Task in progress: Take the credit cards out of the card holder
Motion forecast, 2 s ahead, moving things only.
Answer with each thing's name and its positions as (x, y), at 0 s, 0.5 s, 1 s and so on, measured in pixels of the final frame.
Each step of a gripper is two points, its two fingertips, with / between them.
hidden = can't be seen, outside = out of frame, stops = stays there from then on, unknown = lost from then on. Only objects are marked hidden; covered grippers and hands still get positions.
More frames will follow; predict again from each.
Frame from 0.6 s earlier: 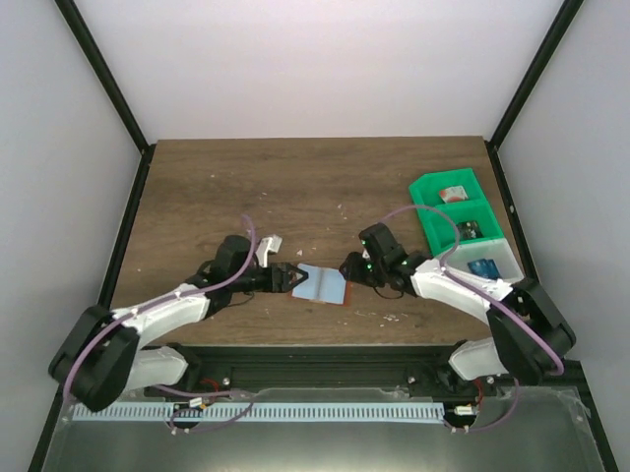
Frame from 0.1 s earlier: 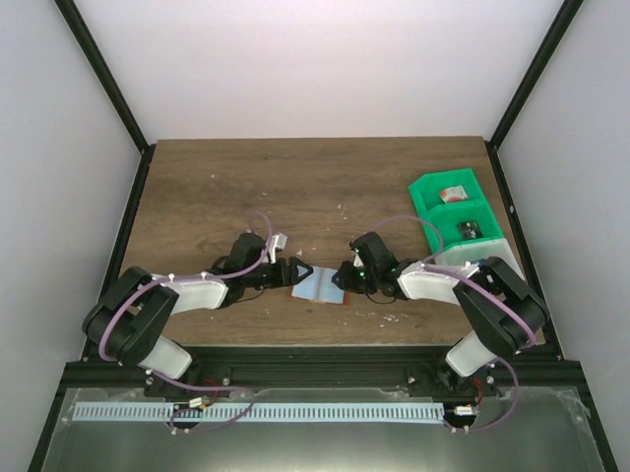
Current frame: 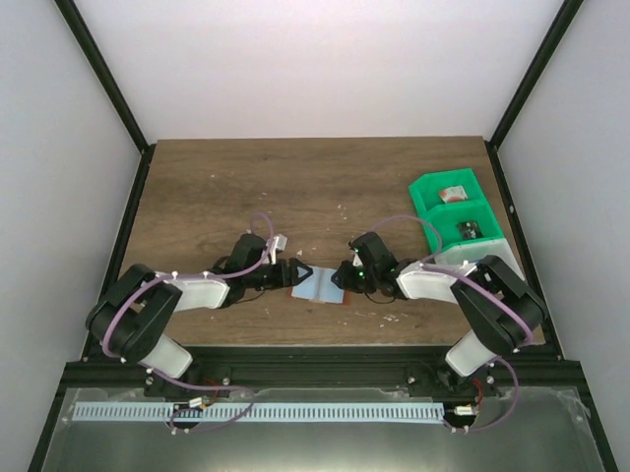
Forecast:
robot's left gripper: (296, 272)/(312, 269) (308, 278)/(321, 274) (290, 258)/(308, 254) (243, 217)/(272, 224) (228, 231)/(255, 239)
robot's right gripper: (332, 279)/(337, 280) (329, 271)/(332, 271) (330, 270)/(343, 270) (350, 251)/(381, 251) (367, 241)/(398, 242)

